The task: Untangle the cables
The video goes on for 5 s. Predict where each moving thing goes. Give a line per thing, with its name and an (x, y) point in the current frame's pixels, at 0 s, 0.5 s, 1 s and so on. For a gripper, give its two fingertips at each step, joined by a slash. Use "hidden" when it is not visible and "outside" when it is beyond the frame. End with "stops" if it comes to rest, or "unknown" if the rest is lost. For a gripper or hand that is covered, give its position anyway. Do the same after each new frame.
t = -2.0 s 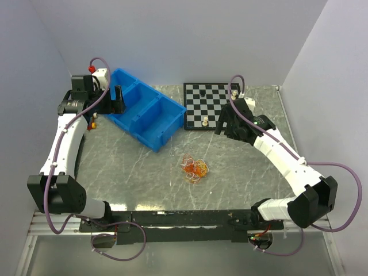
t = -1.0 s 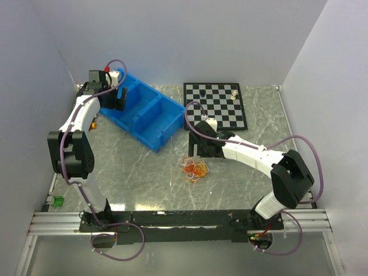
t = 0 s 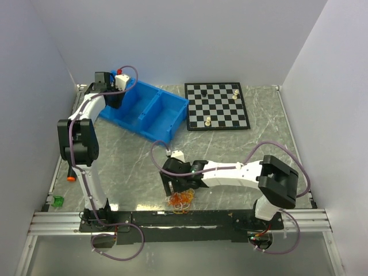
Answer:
blue three-compartment bin: (143, 109) (142, 111) (142, 111) (142, 110) (143, 111) (158, 123) (170, 144) (174, 147) (174, 147) (181, 142) (181, 142)
robot's left gripper: (117, 103)/(121, 105) (116, 106)/(120, 108) (116, 107)/(120, 109) (117, 104)/(121, 106) (117, 104)/(121, 106) (134, 128)/(138, 130) (147, 142)/(151, 145) (151, 147)/(155, 151) (151, 151)/(158, 157) (150, 161)/(158, 172) (145, 147)/(156, 161)
robot's right gripper: (168, 191)/(184, 185) (178, 137)/(197, 139) (169, 124)/(182, 126) (177, 125)/(179, 125) (177, 127)/(180, 127) (201, 150)/(204, 150) (215, 163)/(217, 164) (221, 160)/(223, 161) (223, 157)/(225, 158) (230, 155)/(232, 156) (230, 156)/(239, 158)

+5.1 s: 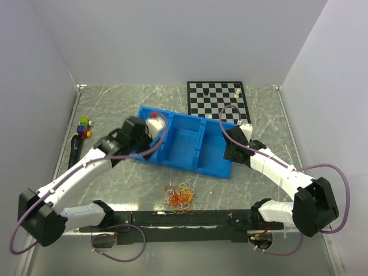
robot's left gripper: (139, 137)/(152, 150) (124, 125)/(135, 130) (128, 139)/(134, 142) (127, 150)/(131, 153) (125, 153)/(135, 159) (122, 149)/(135, 158) (136, 143)/(147, 160) (164, 174)/(167, 193) (171, 183)/(173, 199) (174, 190)/(174, 190) (173, 188)/(173, 189)
robot's right gripper: (230, 155)/(240, 158) (230, 155)/(238, 157) (232, 152)/(236, 153) (229, 149)/(237, 150) (227, 144)/(233, 145) (224, 137)/(238, 140) (207, 152)/(219, 152) (196, 189)/(205, 188) (191, 189)/(200, 188) (189, 189)/(196, 189) (187, 188)/(188, 188)

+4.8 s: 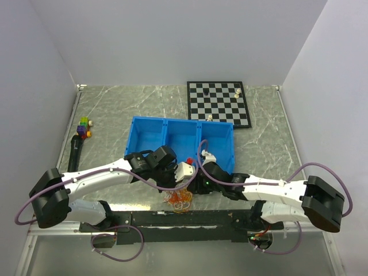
red cable: (177, 197) (175, 196) (173, 181) (154, 133) (123, 98) (66, 52) (143, 107) (142, 101) (131, 88) (144, 104) (150, 125)
red cable: (179, 199) (178, 198) (183, 199) (187, 200) stops
red cable: (179, 199) (178, 198) (183, 200) (187, 202) stops
yellow cable: (183, 198) (183, 198) (191, 203) (193, 209) (193, 209) (193, 209) (194, 209) stops
robot's left gripper: (173, 189)/(173, 189) (171, 186)/(171, 186) (160, 169)/(160, 169) (141, 112)/(141, 112) (89, 49)/(89, 49) (34, 15)/(34, 15) (115, 69)/(115, 69) (127, 70)/(127, 70) (123, 65)/(123, 65) (141, 83)/(141, 83) (145, 112)/(145, 112)
robot's right gripper: (187, 188)/(191, 188) (189, 188)/(189, 188) (204, 197)/(204, 197) (206, 207)/(206, 207) (205, 208)/(205, 208) stops

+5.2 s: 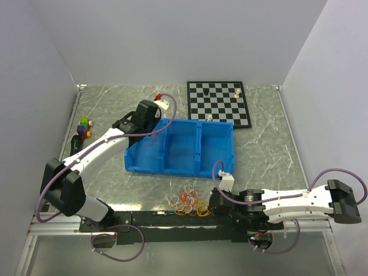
red cable: (187, 199) (187, 199) (187, 199) (186, 199) (186, 200) (186, 199) (181, 180) (166, 132) (139, 89) (122, 70) (140, 107)
red cable: (187, 201) (187, 201) (187, 201) (186, 201) (186, 202) (186, 201) (180, 193) (165, 171) (155, 157) (151, 152) (159, 159)
robot's left gripper: (146, 124)/(146, 124) (141, 142)/(147, 147) (153, 142)/(163, 159) (170, 180)/(175, 197) (179, 182)/(186, 196) (184, 190)/(184, 190) (187, 175)/(187, 175) (170, 123)/(170, 123) (122, 60)/(122, 60) (103, 41)/(106, 42) (139, 73)/(140, 74)
robot's right gripper: (209, 208)/(209, 208) (210, 208)/(210, 208) (208, 207)/(208, 207) (204, 206)/(204, 206) (204, 206)/(204, 206) (204, 206)/(204, 206) (204, 207)/(204, 207) (205, 209)/(205, 209) (204, 209)/(204, 209) (203, 209)/(203, 209) (192, 190)/(204, 185)

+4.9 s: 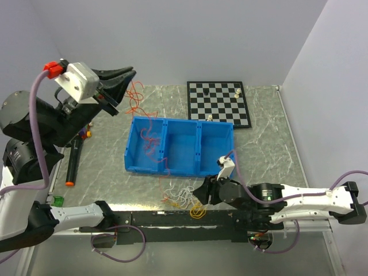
red cable: (139, 106) (143, 110) (139, 111) (134, 112) (124, 116) (146, 141) (150, 144) (150, 148) hidden hidden hidden
red cable: (159, 159) (159, 161) (162, 162) (165, 163) (181, 162) (188, 161) (195, 164) (194, 163) (185, 161) (181, 162) (178, 165)
robot's left gripper: (133, 68)/(135, 69) (145, 78)/(146, 79) (143, 80)/(143, 81) (133, 79)/(133, 79) (98, 61)/(98, 61) (153, 109)/(153, 109) (153, 120)/(159, 125) (158, 114)/(171, 133) (177, 154)/(178, 177) (181, 163)/(181, 163) (174, 152)/(174, 152)
robot's right gripper: (193, 192)/(203, 189) (169, 173)/(185, 160) (149, 156)/(165, 143) (162, 149)/(162, 149) (191, 160)/(191, 160) (195, 150)/(195, 150) (200, 150)/(200, 150) (198, 151)/(198, 151) (188, 147)/(188, 147) (183, 145)/(183, 145) (189, 178)/(203, 171)

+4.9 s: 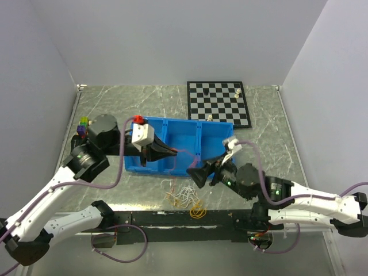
red cable: (179, 164) (175, 167) (158, 149) (142, 119) (147, 125) (150, 132) (149, 139) (149, 144) stops
robot's left gripper: (177, 154)/(177, 154) (171, 152)/(171, 152) (156, 118)/(156, 118) (125, 76)/(125, 76) (148, 106)/(148, 106) (142, 107)/(142, 107) (140, 120)/(140, 120) (132, 125)/(146, 136) (172, 165)/(171, 187) (181, 184)/(179, 200) (182, 188)/(181, 201)
robot's right gripper: (187, 169)/(201, 161) (182, 193)/(197, 186) (180, 200)/(183, 198) (186, 205)/(186, 205) (190, 204)/(190, 204) (195, 203)/(195, 203) (195, 203)/(195, 203) (195, 203)/(195, 203) (192, 202)/(192, 202) (190, 205)/(190, 205) (186, 202)/(186, 202)

